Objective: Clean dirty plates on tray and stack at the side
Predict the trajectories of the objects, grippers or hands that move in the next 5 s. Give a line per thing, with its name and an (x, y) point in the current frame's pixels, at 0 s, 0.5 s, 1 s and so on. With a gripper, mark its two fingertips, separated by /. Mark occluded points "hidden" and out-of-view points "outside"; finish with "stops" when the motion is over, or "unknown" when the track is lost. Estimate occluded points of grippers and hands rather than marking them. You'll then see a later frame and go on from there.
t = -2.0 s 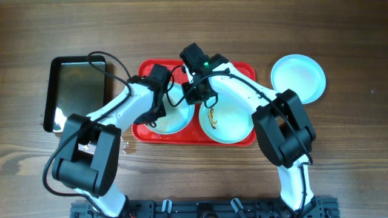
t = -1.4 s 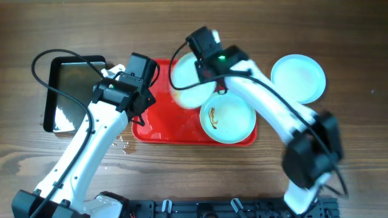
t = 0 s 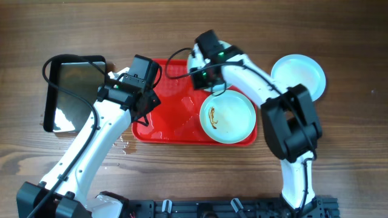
light blue plate: (212, 66) (205, 69) (180, 79) (172, 87) (167, 95) (164, 101) (189, 69) (202, 60) (190, 85) (171, 106) (167, 107)
green and orange sponge: hidden hidden hidden hidden hidden (151, 106) (153, 110) (154, 110) (157, 107) (164, 101) (173, 102)
robot's left gripper: (142, 105)/(142, 104) (141, 105)/(141, 105) (141, 105)/(141, 105) (140, 106)/(141, 106) (141, 104)/(141, 104) (150, 106)/(150, 105) (153, 109)/(153, 109) (154, 109)/(154, 109) (155, 106)/(155, 106) (164, 99)/(164, 99) (176, 102)/(176, 102)
robot's right gripper: (196, 84)/(197, 84) (193, 76)/(193, 76) (171, 99)/(171, 99) (171, 73)/(183, 72) (190, 82)/(196, 81) (185, 95)/(185, 95) (222, 45)/(222, 45) (225, 43)/(226, 43) (218, 72)/(218, 72) (195, 97)/(195, 97) (191, 98)/(191, 98)

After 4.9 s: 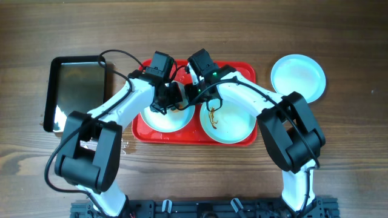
light blue plate: (167, 107) (166, 107) (166, 107) (185, 90) (204, 72) (234, 58) (303, 66) (299, 75) (298, 78) stops
light blue plate: (228, 117) (228, 117) (228, 117) (228, 117) (228, 117) (228, 117) (228, 117) (228, 117) (228, 117) (224, 117) (209, 113)
green and orange sponge: (174, 101) (172, 104) (144, 105) hidden hidden hidden hidden hidden hidden hidden hidden
robot's left gripper: (175, 102)/(175, 102) (171, 104)/(171, 104) (144, 107)/(144, 107) (117, 93)/(117, 93) (123, 96)/(123, 96) (123, 96)/(123, 96) (123, 98)/(123, 98) (126, 97)/(126, 97) stops
robot's right gripper: (191, 98)/(191, 98) (190, 99)/(190, 99) (190, 100)/(190, 100) (201, 83)/(201, 83) (214, 60)/(214, 59) (223, 67)/(223, 67) (326, 87)/(326, 88) (254, 96)/(263, 99) (253, 111)/(258, 111) (251, 115)/(253, 115) (242, 116)/(245, 116)

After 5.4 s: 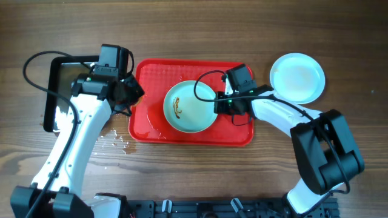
light blue plate: (191, 107) (191, 106) (191, 105) (191, 105) (192, 106) (192, 106) (192, 108) (192, 108) (191, 109) (205, 91) (210, 86)
green and orange sponge: (133, 96) (182, 103) (192, 109) (193, 109) (194, 109) (198, 111) hidden (190, 107) (171, 104) (154, 104) (158, 102)
robot's left gripper: (130, 96)/(130, 96) (191, 105)/(191, 105) (183, 109)/(196, 107) (187, 104)/(192, 103) (193, 103)/(193, 103) (196, 105)/(196, 105) (164, 104)/(164, 104) (179, 91)/(179, 91) (167, 103)/(167, 103) (134, 88)/(134, 88) (152, 100)/(152, 100)
robot's right gripper: (216, 107)/(216, 107) (215, 106)/(215, 106) (215, 106)/(216, 106) (215, 106)/(216, 106) (216, 107)/(216, 107) (216, 107)/(216, 107) (215, 109)/(215, 109) (217, 109)/(218, 109) (217, 109)/(217, 109) (224, 103)/(224, 103) (254, 62)/(254, 62)

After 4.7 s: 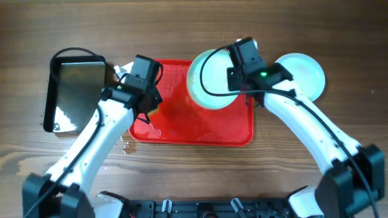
light blue plate: (215, 79) (207, 90) (200, 100) (190, 105) (188, 106) (205, 92) (244, 50) (250, 57) (274, 68) (298, 79) (298, 79)
green and orange sponge: (151, 105) (163, 101) (176, 97) (195, 111) (178, 112) hidden (173, 102) (174, 102) (174, 103) (175, 104) (125, 104)
robot's left gripper: (143, 97)/(143, 97) (152, 100)/(152, 100) (172, 93)/(172, 93) (196, 107)/(196, 107) (167, 110)/(167, 110) (150, 93)/(150, 93) (165, 96)/(165, 96) (167, 97)/(167, 96) (168, 96)/(168, 96) (168, 97)/(168, 97) (102, 85)/(103, 84)
robot's right gripper: (241, 75)/(242, 75) (251, 61)/(251, 61) (227, 96)/(227, 96) (215, 104)/(215, 104) (214, 105)/(214, 105) (229, 97)/(229, 97) (272, 52)/(273, 52) (268, 61)/(268, 61) (322, 82)/(322, 82) (304, 74)/(307, 76) (206, 91)/(223, 93)

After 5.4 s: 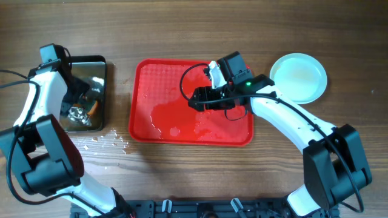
robot's left gripper: (64, 109)/(78, 92) (79, 106)/(98, 79) (80, 106)/(98, 79) (81, 106)/(99, 79) (81, 106)/(99, 79) (81, 106)/(99, 79) (81, 106)/(99, 79) (79, 109)/(98, 82) (103, 108)/(128, 99) (107, 116)/(133, 115) (106, 115)/(137, 118)
robot's right gripper: (189, 104)/(207, 103) (219, 120)/(242, 116) (222, 137)/(254, 131) (243, 113)/(268, 103) (261, 119)/(288, 110) (284, 111)/(318, 110) stops

